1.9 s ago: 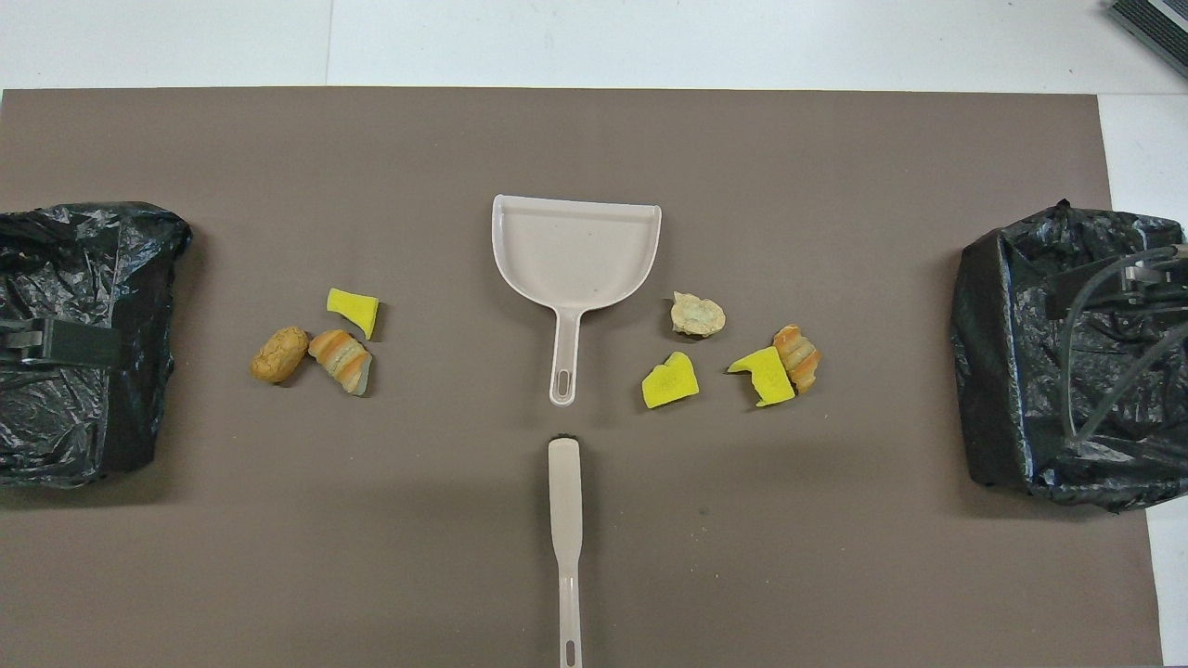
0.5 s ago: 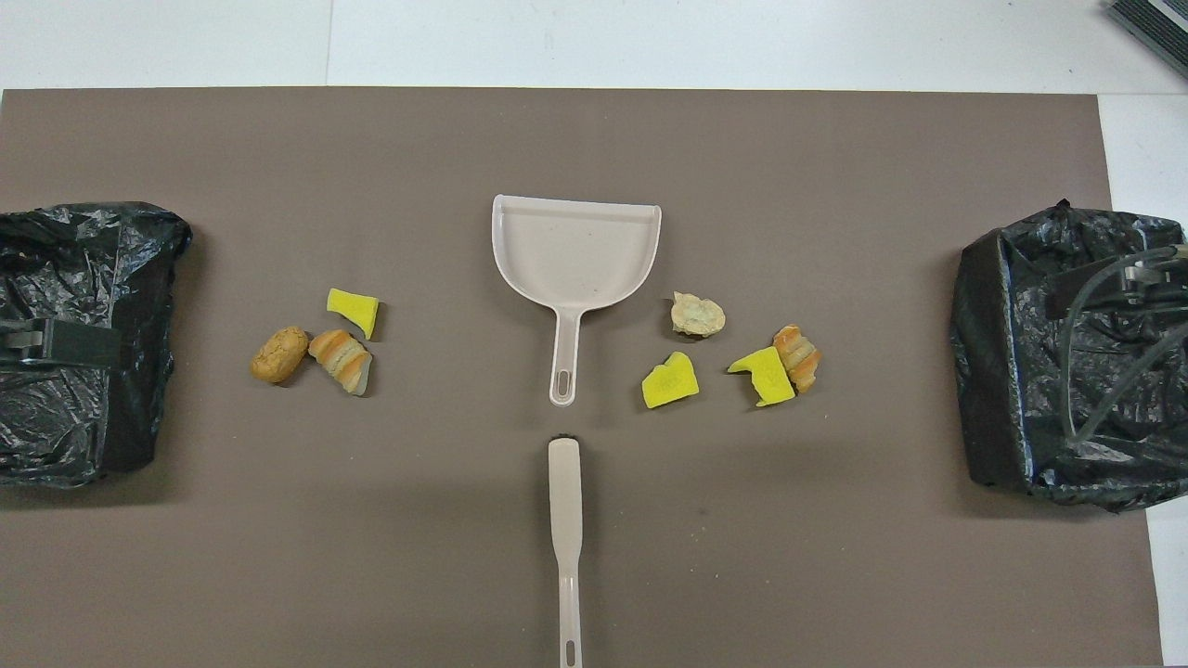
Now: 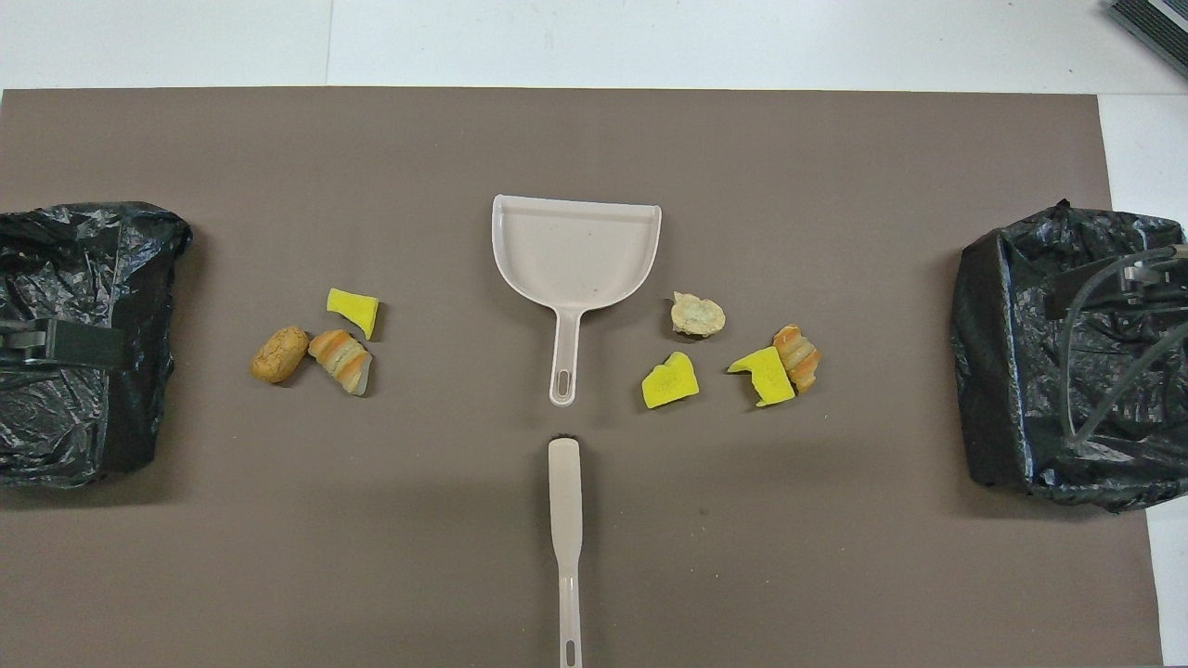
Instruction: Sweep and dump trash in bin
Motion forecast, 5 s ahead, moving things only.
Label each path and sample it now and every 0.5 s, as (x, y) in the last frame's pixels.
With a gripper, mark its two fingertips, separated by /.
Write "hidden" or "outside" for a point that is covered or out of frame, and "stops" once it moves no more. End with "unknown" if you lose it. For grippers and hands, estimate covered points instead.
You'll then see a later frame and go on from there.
robot's left gripper: (122, 349)/(16, 354) (123, 350)/(17, 355) (123, 350)/(17, 355) (123, 350)/(17, 355) (123, 350)/(17, 355) (128, 353)/(23, 358) (247, 406)/(152, 402) (422, 502)/(331, 495) (523, 570)/(436, 560) (582, 599)/(505, 590) (602, 595)/(530, 588)
robot's right gripper: (1167, 314)/(1063, 307) (1167, 314)/(1063, 307) (1167, 314)/(1062, 307) (1167, 314)/(1062, 307) (1166, 314)/(1062, 307) (1164, 315)/(1060, 308) (1157, 316)/(1053, 310) (1064, 310)/(968, 313) (948, 286)/(861, 292) (815, 286)/(736, 282) (682, 325)/(607, 311)

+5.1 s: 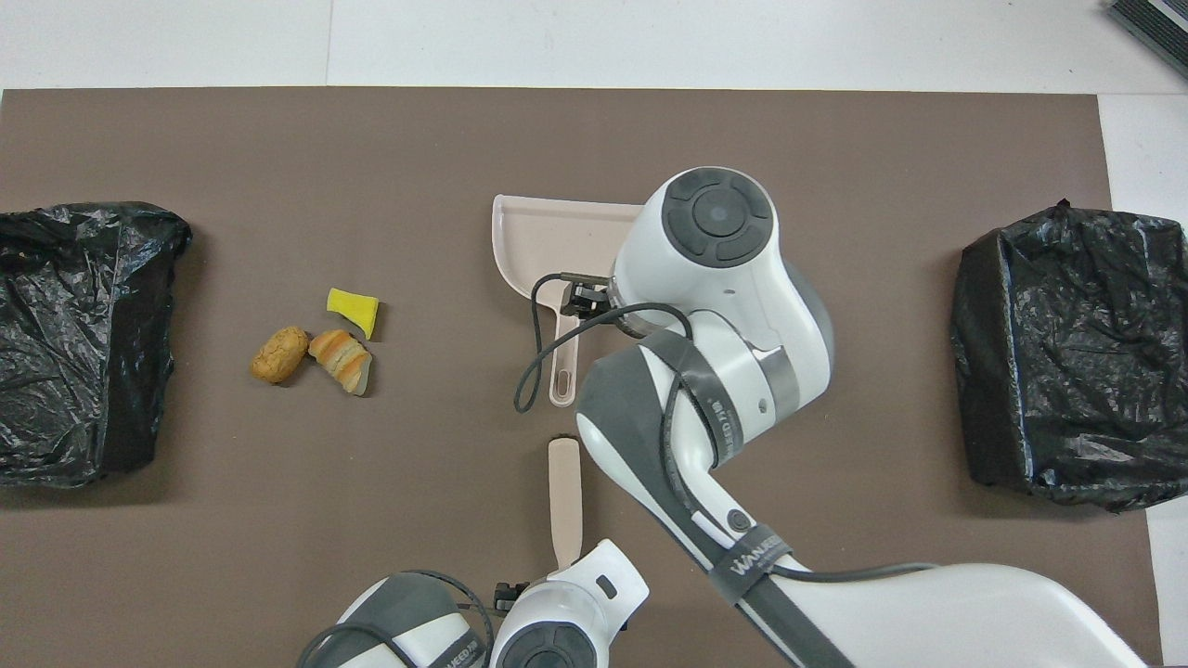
beige dustpan: (574, 278) (574, 278) (574, 278) (574, 266) (574, 251) (578, 279) (592, 321) (607, 357) stops
beige hand brush: (566, 551) (562, 562) (527, 578) (421, 566) (304, 548) (204, 447) (181, 404) (218, 405) (273, 398) (363, 389) (451, 402)
yellow sponge piece: (353, 310) (353, 310) (353, 310) (353, 310) (353, 310) (353, 310) (353, 310) (353, 310) (363, 309) (431, 305) (516, 310)
brown oval nugget: (280, 354) (280, 354) (280, 354) (280, 354) (280, 354) (280, 354) (280, 354) (285, 350) (310, 334) (389, 320) (478, 328)
striped bread piece: (342, 360) (342, 360) (342, 360) (342, 360) (342, 360) (342, 360) (342, 360) (344, 359) (358, 356) (418, 356) (497, 367)
robot's left gripper: (601, 596)/(530, 588) (568, 600)/(548, 597) (533, 627)/(514, 623) (423, 653)/(400, 647) (295, 623)/(271, 619) (194, 483)/(170, 483) (185, 438)/(163, 439) (225, 442)/(205, 447) (286, 430)/(266, 435) (380, 421)/(362, 425) (466, 436)/(448, 438)
robot's right gripper: (663, 331)/(590, 316) (610, 345)/(543, 330) (587, 362)/(538, 352) (584, 363)/(561, 360) (605, 341)/(581, 343) (648, 354)/(626, 366) (689, 361)/(675, 380) (715, 359)/(711, 383) stops

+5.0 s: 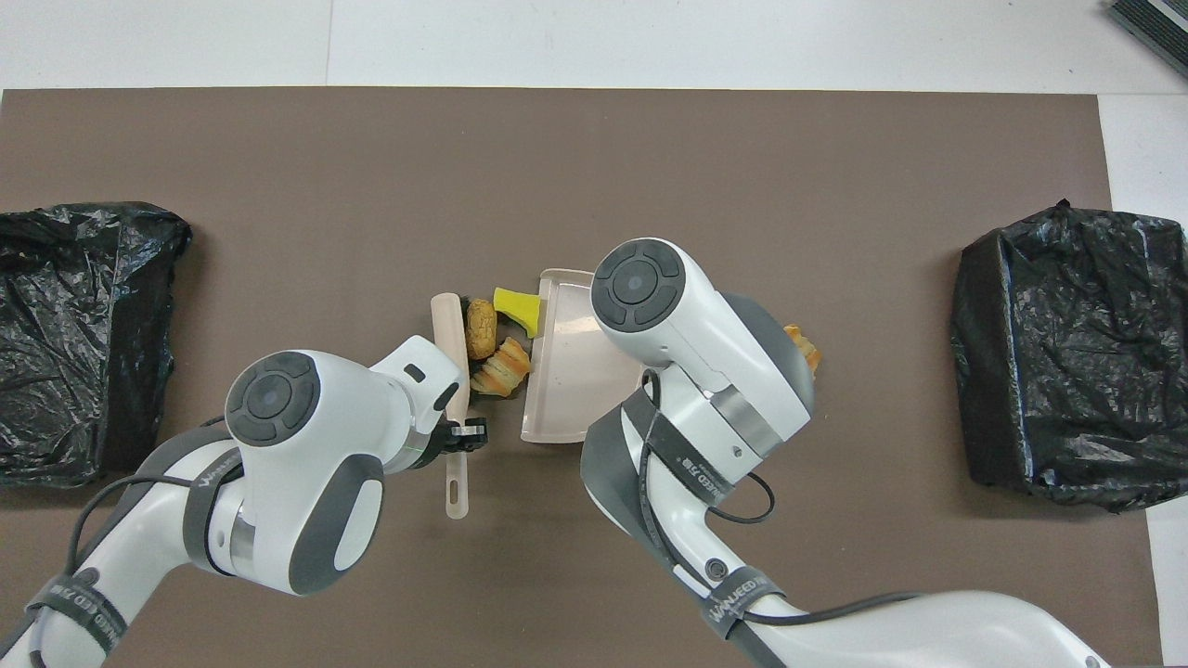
beige dustpan: (609, 358) (598, 354) (587, 354) (587, 354) (587, 354) (587, 354) (587, 354) (587, 354) (613, 344) (678, 320) (808, 296)
beige hand brush: (453, 403) (507, 393) (490, 369) (405, 377) (446, 426) (490, 436) (391, 431) (359, 452) (354, 460) (354, 455) (461, 456)
yellow sponge piece: (518, 310) (559, 304) (575, 312) (575, 312) (575, 311) (574, 308) (574, 308) (574, 308) (600, 296) (659, 268) (784, 242)
brown oval nugget: (481, 328) (527, 323) (533, 323) (531, 323) (532, 323) (540, 323) (540, 323) (540, 323) (565, 313) (622, 288) (747, 264)
striped bread piece: (499, 367) (527, 364) (505, 358) (503, 358) (508, 360) (545, 378) (537, 379) (537, 379) (565, 371) (631, 351) (765, 329)
robot's left gripper: (468, 437)/(450, 439) (520, 431)/(502, 432) (500, 410)/(480, 412) (402, 412)/(381, 416) (457, 466)/(439, 466) (499, 476)/(479, 476) (402, 470)/(379, 473) (370, 489)/(348, 493) (366, 499)/(344, 503) (363, 494)/(341, 497) (479, 493)/(459, 496)
robot's right gripper: (716, 352)/(713, 376) (710, 343)/(708, 366) (692, 345)/(690, 368) (690, 346)/(688, 369) (690, 346)/(688, 369) (690, 346)/(688, 369) (690, 346)/(688, 369) (690, 346)/(688, 369) (691, 347)/(690, 370) (799, 297)/(801, 323) (949, 259)/(954, 286)

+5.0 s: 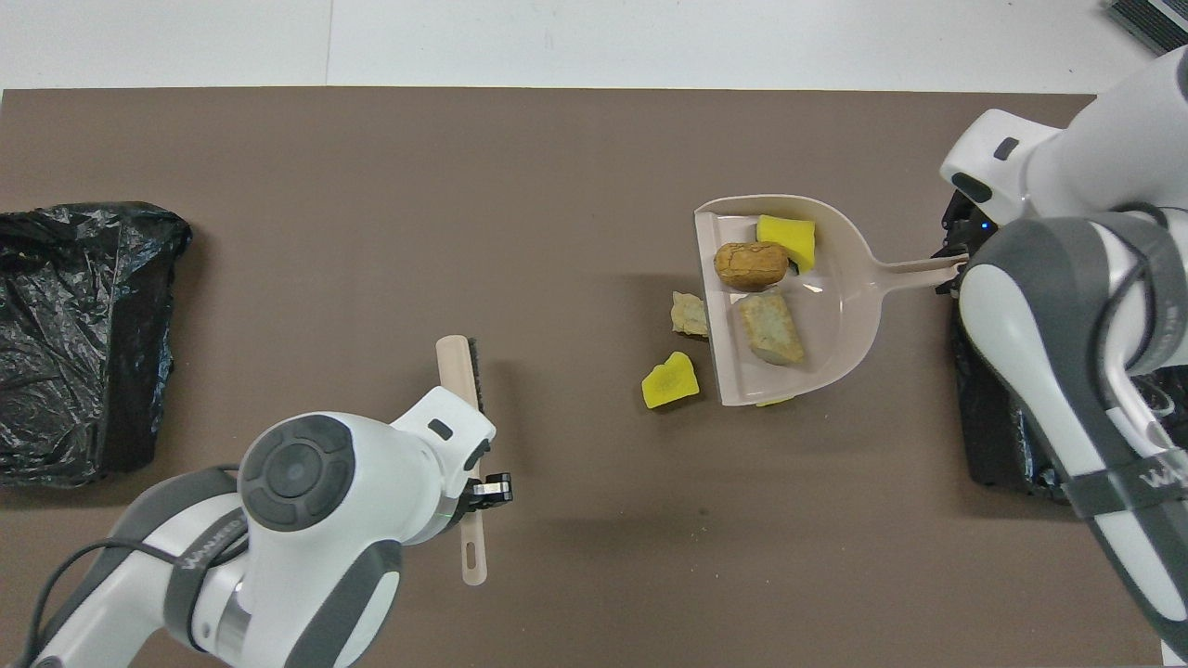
beige dustpan: (811, 295) (963, 291) (1083, 318) (1176, 334) (1179, 334) (1177, 334) (1178, 319) (1174, 324) (1177, 294) (1168, 325) (1166, 346)
beige hand brush: (464, 456) (516, 482) (519, 494) stops
yellow sponge piece: (787, 241) (935, 236) (1057, 258) (1169, 273) (1138, 289) (1178, 280) (1180, 280) (1173, 289) hidden (1078, 328) (1092, 316)
brown oval nugget: (750, 263) (898, 262) (1021, 287) (1130, 302) (1059, 328) (1040, 352) stops
striped bread piece: (769, 328) (919, 327) (1036, 353) (1133, 373) (1090, 375) (1110, 384) stops
robot's left gripper: (482, 493)/(462, 496) (533, 517)/(513, 520) (537, 531)/(518, 533) (535, 529)/(516, 531) (554, 508)/(484, 519) (482, 425)/(411, 443) (375, 424)/(297, 434) (284, 395)/(203, 400) (215, 375)/(119, 374) (170, 351)/(71, 351) (128, 347)/(28, 349)
robot's right gripper: (953, 258)/(958, 285) (1118, 254)/(1124, 282) outside outside outside outside outside outside outside outside outside

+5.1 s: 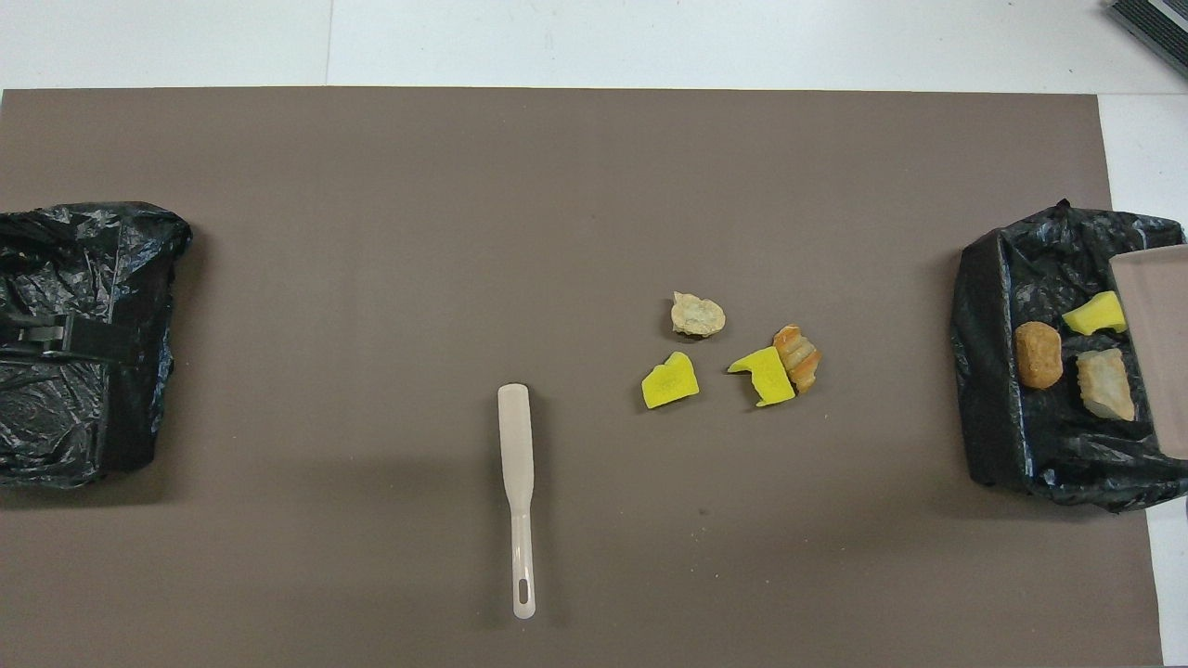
beige dustpan: (1166, 349) (1140, 338) (1054, 338) (922, 312) (810, 265) (718, 218) (620, 219) (540, 228) (522, 255) stops
robot's left gripper: (128, 346)/(28, 348) (144, 340)/(41, 342) (146, 340)/(43, 343) (112, 345)/(2, 349) (103, 348)/outside (91, 347)/outside stops
robot's right gripper: outside outside outside (1078, 376)/(1061, 401) (925, 368)/(903, 384) (790, 331)/(766, 341) (660, 328)/(635, 331) (566, 326)/(543, 327) (551, 343)/(508, 343) (555, 338)/(484, 338) (548, 431)/(476, 436)

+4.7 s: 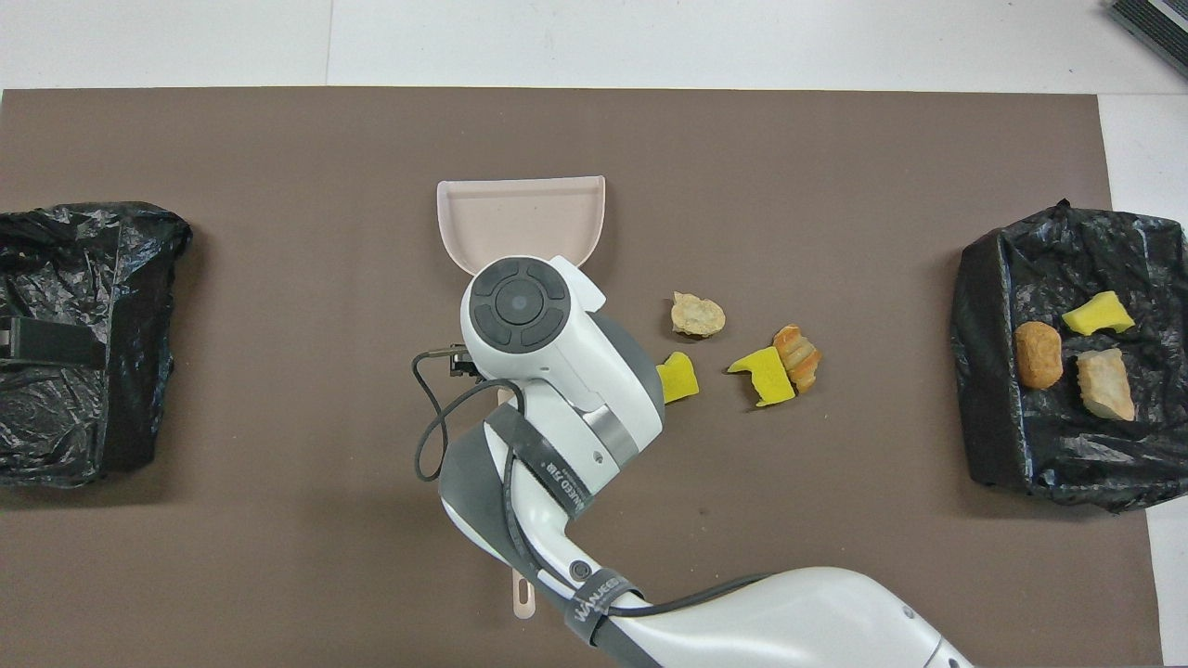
beige hand brush: (518, 497) (518, 497) (518, 497) (518, 497) (532, 500) (619, 483) (713, 455) (787, 408) (842, 376) (874, 356) (884, 359)
robot's left gripper: (92, 347)/outside (92, 347)/outside (92, 347)/outside (92, 347)/outside (92, 347)/outside (95, 348)/outside (227, 313)/(125, 315) (408, 264)/(325, 274) (536, 281)/(464, 293) (556, 319)/(489, 327) (547, 331)/(511, 335)
robot's right gripper: (559, 367)/(487, 369) (548, 480)/(475, 484) (554, 544)/(486, 544) (547, 549)/(507, 549) (544, 552)/(524, 551) (620, 542)/(599, 538) (724, 507)/(702, 502) (802, 449)/(780, 446) (877, 419)/(855, 419) (908, 399)/(886, 400) (918, 398)/(896, 400)

